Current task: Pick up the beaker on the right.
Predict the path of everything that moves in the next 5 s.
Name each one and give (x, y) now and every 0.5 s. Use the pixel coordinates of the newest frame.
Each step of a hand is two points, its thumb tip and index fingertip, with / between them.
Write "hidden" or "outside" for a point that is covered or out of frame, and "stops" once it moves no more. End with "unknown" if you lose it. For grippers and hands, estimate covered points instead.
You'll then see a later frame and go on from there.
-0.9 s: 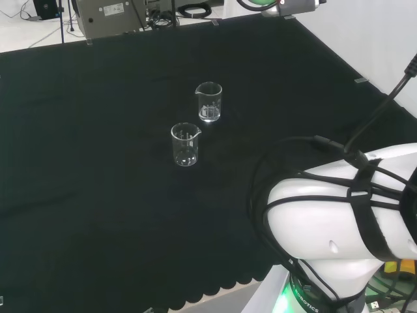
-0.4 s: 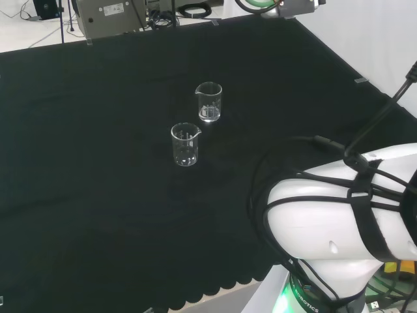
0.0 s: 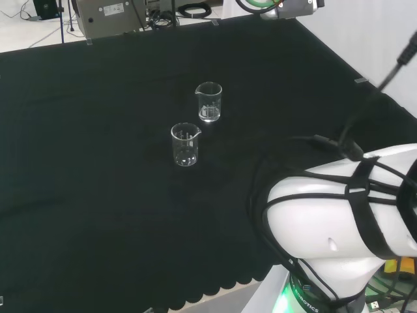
five-fingered robot hand: outside outside (213, 26)/(219, 4) (208, 54)/(213, 24) (203, 65)/(207, 35) (208, 74)/(212, 44) (215, 84)/(218, 55) (214, 94)/(216, 64) (212, 102)/(212, 72) (209, 105)/(208, 75) (208, 106)/(206, 77)

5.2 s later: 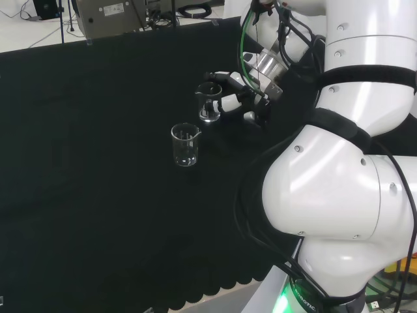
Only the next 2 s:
five-fingered robot hand: (207, 106)/(206, 78) (204, 106)/(203, 82) (202, 107)/(200, 84) (201, 108)/(199, 87) (199, 111)/(198, 93)

